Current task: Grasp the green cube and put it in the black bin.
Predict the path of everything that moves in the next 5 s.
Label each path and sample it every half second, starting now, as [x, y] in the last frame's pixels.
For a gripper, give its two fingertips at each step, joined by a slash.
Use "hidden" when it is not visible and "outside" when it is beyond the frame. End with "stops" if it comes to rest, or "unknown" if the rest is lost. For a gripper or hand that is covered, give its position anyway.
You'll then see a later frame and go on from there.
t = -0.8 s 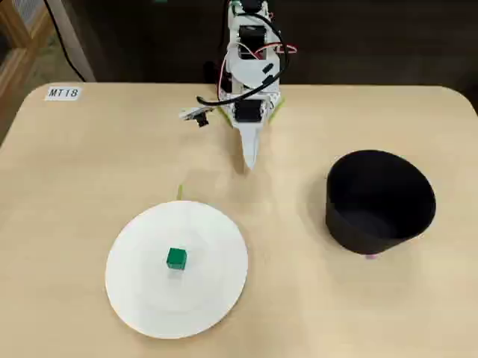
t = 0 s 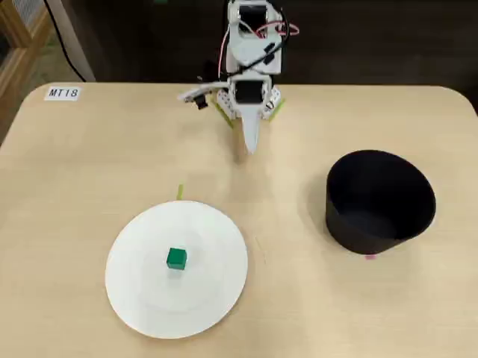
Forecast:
green cube: [176, 259] [176, 259] [176, 259] [176, 259] [176, 259] hidden hidden [218, 201] [271, 192] [358, 177] [379, 202]
white robot gripper: [252, 153]/[252, 149] [230, 148]/[230, 144] [211, 178]/[213, 167] [193, 217]/[198, 197] [175, 256]/[183, 227] [172, 265]/[179, 241] [173, 268]/[177, 252] [202, 235]/[204, 223] [278, 203]/[272, 190] [372, 186]/[357, 171] [401, 170]/[391, 162]

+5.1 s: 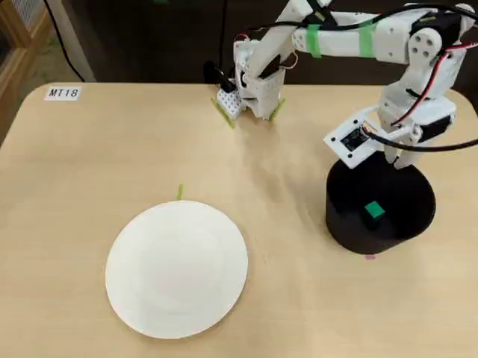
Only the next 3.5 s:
white robot gripper: [398, 167]/[391, 162] [276, 134]/[274, 129] [256, 165]/[255, 161] [252, 165]/[252, 161] [248, 164]/[248, 161] stops

